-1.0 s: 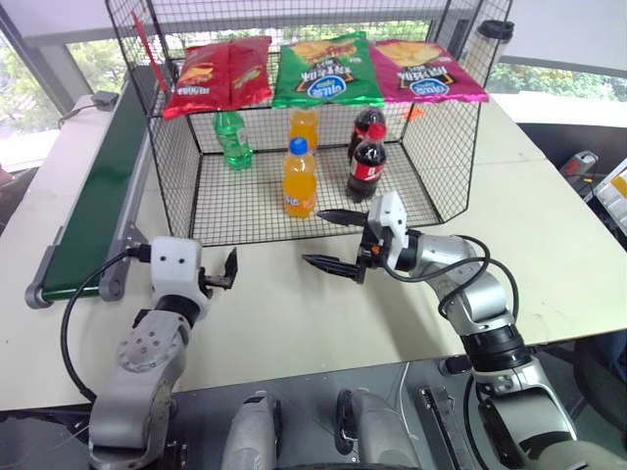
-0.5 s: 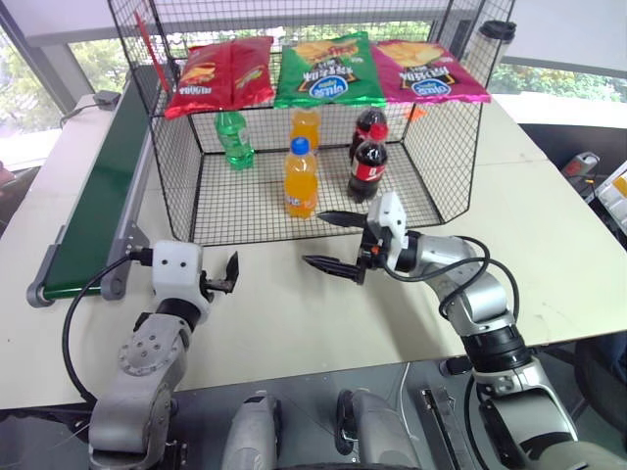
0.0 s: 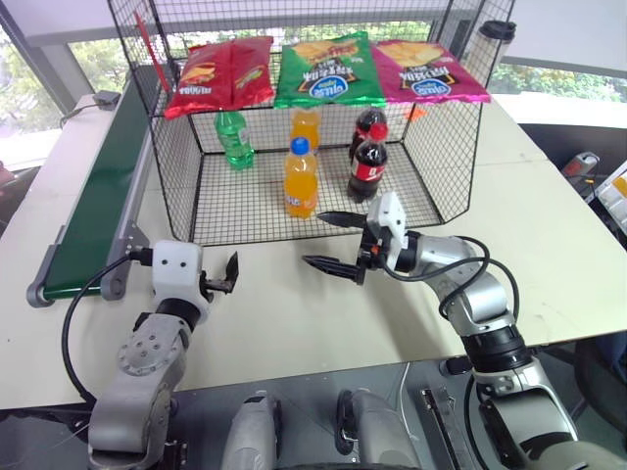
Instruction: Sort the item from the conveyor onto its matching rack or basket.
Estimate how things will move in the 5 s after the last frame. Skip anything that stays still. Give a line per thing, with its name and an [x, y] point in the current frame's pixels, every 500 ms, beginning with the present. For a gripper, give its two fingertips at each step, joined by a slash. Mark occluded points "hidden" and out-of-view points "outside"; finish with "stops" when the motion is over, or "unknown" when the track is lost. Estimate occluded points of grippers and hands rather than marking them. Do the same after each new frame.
green soda bottle with yellow cap: hidden hidden hidden [110, 90] [103, 105] [87, 135] [68, 176] [43, 224] [32, 250] [56, 210] [149, 186]
left gripper: [178, 254]/[237, 251] [168, 252]/[227, 249] [125, 260]/[186, 254] [82, 268]/[144, 259] [46, 282]/[108, 271] [41, 275]/[103, 265] [36, 259]/[98, 251] [34, 252]/[93, 242] [37, 253]/[81, 245] [62, 219]/[108, 210] [146, 198]/[193, 194]
right gripper: [316, 215]/[302, 258] [316, 215]/[302, 258] [313, 224]/[301, 268] [310, 233]/[301, 279] [308, 236]/[301, 283] [310, 235]/[300, 281] [309, 235]/[300, 282] [310, 235]/[300, 282] [311, 234]/[301, 281] [313, 233]/[303, 278] [325, 225]/[311, 264]

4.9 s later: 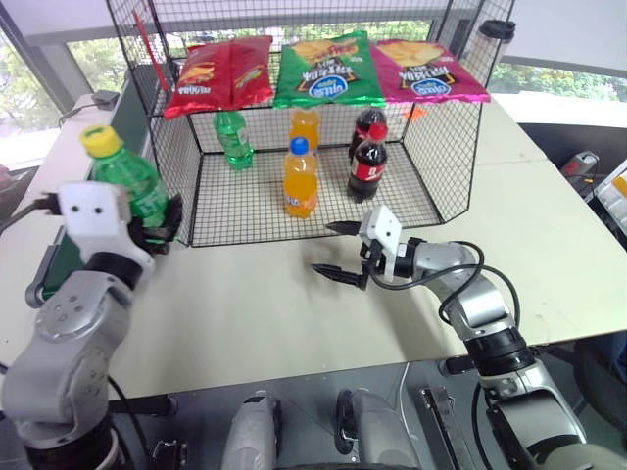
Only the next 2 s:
green soda bottle with yellow cap: [132, 186] [217, 184] [230, 184] [232, 188] [231, 191]
left gripper: [130, 198]/[179, 194] [207, 199]/[246, 195] [218, 195]/[255, 192] [213, 185]/[253, 181] [195, 184]/[248, 180]

